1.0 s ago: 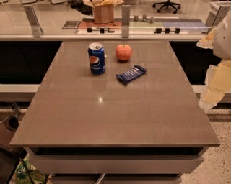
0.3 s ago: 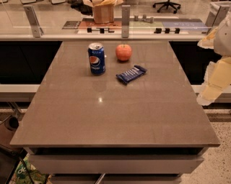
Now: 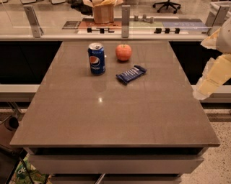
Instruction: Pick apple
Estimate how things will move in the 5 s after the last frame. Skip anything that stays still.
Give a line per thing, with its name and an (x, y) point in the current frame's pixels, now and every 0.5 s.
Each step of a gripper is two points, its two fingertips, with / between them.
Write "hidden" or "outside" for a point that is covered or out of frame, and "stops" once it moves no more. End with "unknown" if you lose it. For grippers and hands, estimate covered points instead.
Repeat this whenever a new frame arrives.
robot gripper: (196, 97)/(201, 44) (188, 89)/(207, 41) (175, 83)/(208, 40) (164, 71)/(194, 43) (154, 64)/(179, 41) (144, 60)/(165, 40) (140, 59)/(159, 40) (136, 58)/(154, 40) (129, 58)/(145, 41) (121, 59)/(135, 42) (115, 60)/(128, 44)

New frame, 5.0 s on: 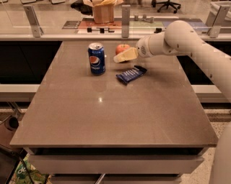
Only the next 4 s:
red apple: (124, 52) (123, 53) (122, 53) (121, 53) (122, 51) (122, 49) (125, 43) (129, 33) (133, 23)
robot gripper: (115, 60)/(128, 44) (113, 59)/(123, 46) (113, 57)/(117, 50) (113, 57)/(116, 50) (113, 55)/(116, 49) (114, 53)/(116, 47) (116, 47)/(119, 41) (120, 38)/(123, 31) (123, 28)/(126, 21)

